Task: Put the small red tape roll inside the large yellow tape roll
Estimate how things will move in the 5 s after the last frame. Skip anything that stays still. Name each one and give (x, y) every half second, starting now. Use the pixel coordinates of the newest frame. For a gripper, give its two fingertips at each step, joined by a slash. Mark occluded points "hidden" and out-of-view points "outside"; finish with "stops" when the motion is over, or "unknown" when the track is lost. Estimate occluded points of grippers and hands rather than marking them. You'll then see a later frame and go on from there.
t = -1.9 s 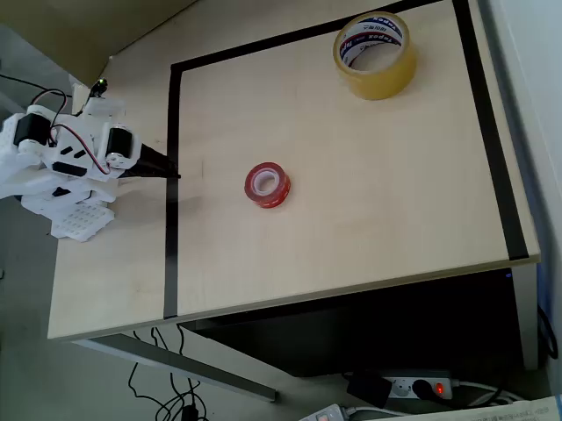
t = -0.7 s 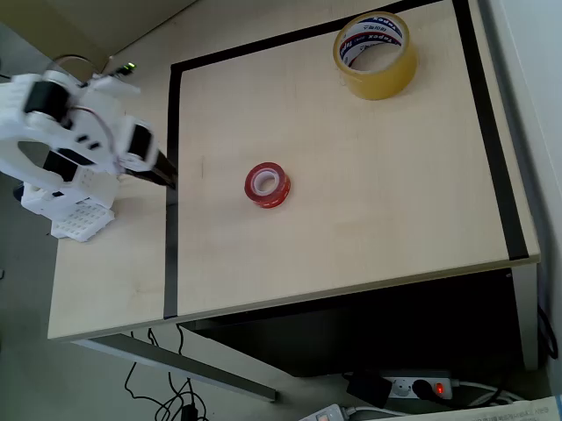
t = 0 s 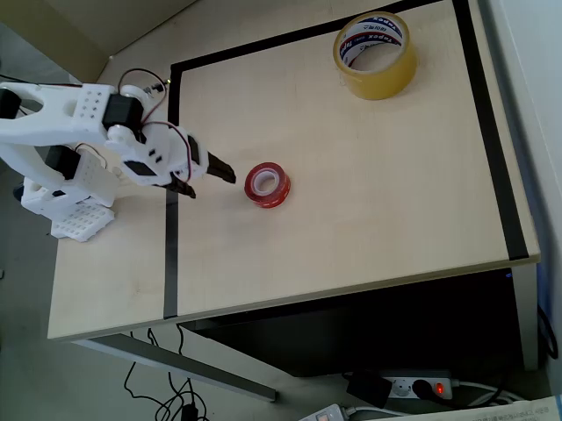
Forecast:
small red tape roll: (267, 185) (270, 184) (270, 179) (265, 175) (268, 174) (269, 174) (266, 176) (254, 189) (247, 129) (241, 85) (239, 64)
gripper: (197, 195)/(232, 185) (210, 206)/(251, 195) (211, 203)/(257, 191) (208, 189)/(254, 174) (199, 189)/(245, 176) (205, 191)/(251, 179) (223, 191)/(269, 177) (236, 198)/(244, 196) (239, 175)/(246, 172) (251, 91)/(251, 82) (240, 100)/(240, 92)

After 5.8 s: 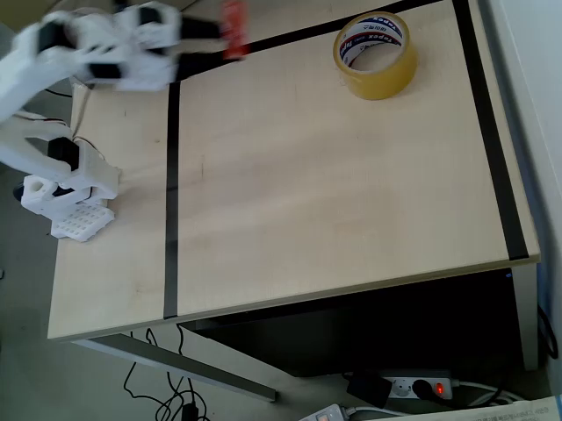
small red tape roll: (234, 29) (341, 58) (343, 57) (344, 56) hidden (348, 18) (370, 42) (382, 59) (379, 63) stops
gripper: (241, 55)/(242, 45) (338, 81)/(342, 74) (341, 71)/(345, 64) (319, 47)/(323, 39) (314, 1)/outside (349, 40)/(351, 31) (358, 51)/(361, 42) (351, 69)/(359, 52) (245, 129)/(245, 129) (209, 168)/(209, 168) (194, 175)/(194, 175)

